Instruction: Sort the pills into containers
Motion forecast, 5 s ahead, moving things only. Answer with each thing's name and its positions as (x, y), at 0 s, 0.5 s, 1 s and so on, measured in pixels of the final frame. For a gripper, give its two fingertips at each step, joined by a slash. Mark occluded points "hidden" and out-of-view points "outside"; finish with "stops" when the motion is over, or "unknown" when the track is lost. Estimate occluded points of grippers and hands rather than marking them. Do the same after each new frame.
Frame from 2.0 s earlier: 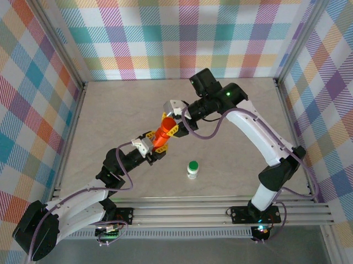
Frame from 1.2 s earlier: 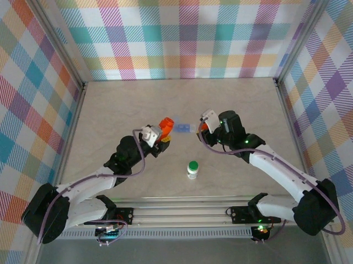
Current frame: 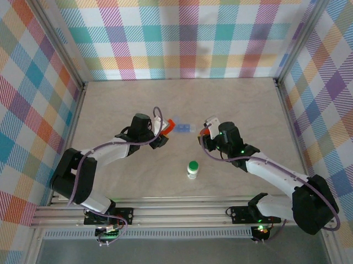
robot's left gripper: (160, 130)/(166, 137) (162, 130)/(168, 136) (163, 130)/(168, 137) (162, 127)/(167, 134) (160, 127)/(165, 133) (162, 127)/(166, 134) (162, 126)/(165, 134) (161, 124)/(163, 133) (161, 123)/(162, 132) (161, 123)/(163, 132) (158, 125)/(161, 134)

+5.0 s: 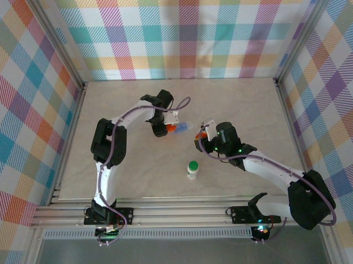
orange pill bottle: (169, 126) (168, 125) (166, 123) (161, 120) (156, 116) (162, 124) (167, 132) (167, 137) stops
orange bottle cap: (201, 136) (201, 137) (201, 137) (200, 135) (194, 123) (185, 122) (177, 124) (176, 129) (178, 130) (177, 130) (175, 129)
robot's left gripper: (158, 125)/(161, 134) (158, 124)/(162, 132) (158, 125)/(163, 132) (155, 121)/(162, 128) (158, 112)/(166, 121) (168, 123)/(174, 133) (171, 128)/(176, 139) (170, 131)/(175, 143) (171, 132)/(175, 143) (170, 132)/(175, 143) (173, 130)/(178, 140)
robot's right gripper: (195, 140)/(202, 136) (195, 141)/(201, 137) (195, 141)/(201, 137) (194, 140)/(200, 136) (187, 125)/(192, 118) (179, 124)/(181, 116) (174, 131)/(174, 122) (175, 139)/(172, 129) (177, 139)/(175, 130) (177, 138)/(175, 130) (169, 137)/(167, 128)

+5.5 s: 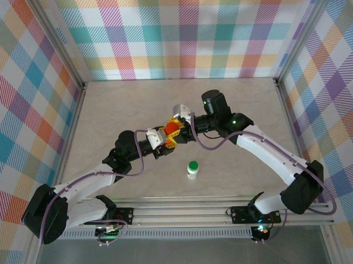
orange bottle cap: (172, 129) (175, 128) (175, 125) (174, 122) (175, 122) (177, 123) (178, 125) (179, 127) (179, 128) stops
robot's left gripper: (172, 131)/(177, 141) (171, 131)/(176, 142) (168, 129)/(175, 139) (168, 126)/(175, 135) (167, 122)/(174, 131) (172, 124)/(179, 135) (173, 123)/(180, 134) (172, 125)/(178, 136) (173, 129)/(178, 140) (173, 130)/(178, 141) (171, 129)/(176, 140)
robot's right gripper: (169, 137)/(169, 129) (173, 134)/(173, 127) (172, 128)/(174, 124) (171, 122)/(176, 122) (170, 116)/(177, 118) (170, 110)/(179, 112) (176, 100)/(187, 100) (183, 128)/(186, 112) (181, 133)/(178, 118) (181, 134)/(179, 124) (176, 129)/(178, 124)

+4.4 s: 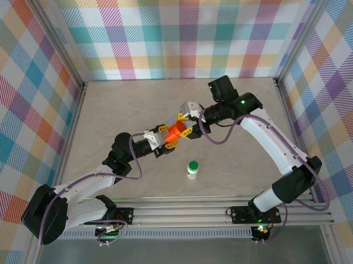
robot's right gripper: (181, 134)/(179, 123) (177, 131)/(178, 125) (173, 123)/(179, 123) (172, 114)/(182, 114) (185, 113)/(193, 100) (187, 137)/(184, 119) (186, 142)/(182, 126) (184, 140)/(181, 130) (179, 134)/(179, 127) (175, 123)/(179, 120) (189, 121)/(192, 108)

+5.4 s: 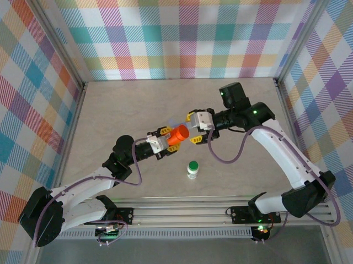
orange pill bottle: (174, 136) (175, 139) (176, 139) (175, 140) (175, 139) (175, 137) (184, 126) (194, 114) (213, 102) (213, 97) (209, 98)
robot's left gripper: (175, 131)/(180, 143) (177, 133)/(181, 145) (177, 134)/(181, 146) (177, 135)/(182, 147) (176, 136)/(180, 147) (176, 132)/(180, 144) (175, 132)/(180, 143) (172, 124)/(182, 146) (149, 112)/(169, 123) (119, 121)/(138, 114) (122, 124)/(140, 117)
robot's right gripper: (190, 139)/(186, 123) (188, 143)/(182, 127) (184, 142)/(181, 135) (183, 142)/(181, 135) (180, 141)/(178, 131) (178, 148)/(177, 134) (173, 143)/(173, 136) (183, 127)/(186, 119) (212, 105)/(220, 101) (207, 96)/(214, 93) (206, 98)/(213, 95)

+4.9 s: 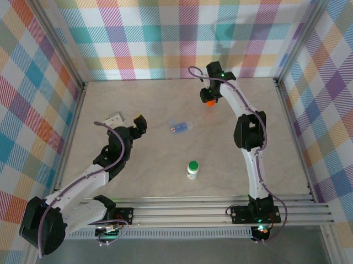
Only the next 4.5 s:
orange pill bottle: (210, 98) (207, 96) (195, 95) (192, 97) stops
robot's left gripper: (120, 124)/(139, 116) (123, 124)/(141, 117) (125, 124)/(143, 118) (125, 125)/(144, 118) (126, 124)/(144, 118) (126, 123)/(145, 116) (130, 124)/(145, 118) (143, 125)/(153, 119) (150, 121)/(159, 116) (153, 124)/(161, 119)
robot's right gripper: (206, 98)/(213, 96) (202, 95)/(210, 93) (191, 94)/(198, 92) (190, 96)/(198, 94) (187, 94)/(196, 92) (187, 87)/(199, 84) (191, 113)/(201, 110) (187, 122)/(195, 120) (185, 122)/(192, 121) (185, 122)/(191, 121)

